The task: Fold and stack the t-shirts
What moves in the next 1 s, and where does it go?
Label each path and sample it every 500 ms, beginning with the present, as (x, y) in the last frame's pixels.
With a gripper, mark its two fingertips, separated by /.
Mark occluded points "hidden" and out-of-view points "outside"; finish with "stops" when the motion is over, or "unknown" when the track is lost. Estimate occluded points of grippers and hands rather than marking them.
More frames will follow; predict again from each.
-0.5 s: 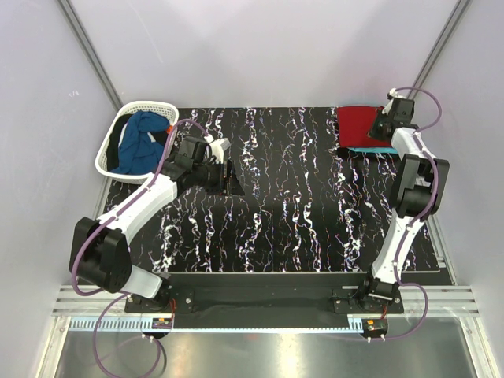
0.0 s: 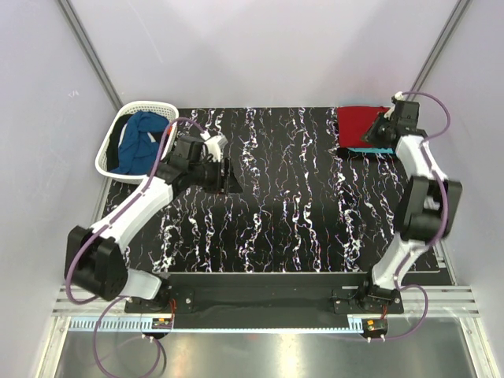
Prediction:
left gripper: (243, 192)/(233, 173) (236, 179)/(219, 162) (231, 181)/(213, 173)
right gripper: (361, 139)/(373, 128) (333, 162)/(357, 149) (333, 175)/(354, 165)

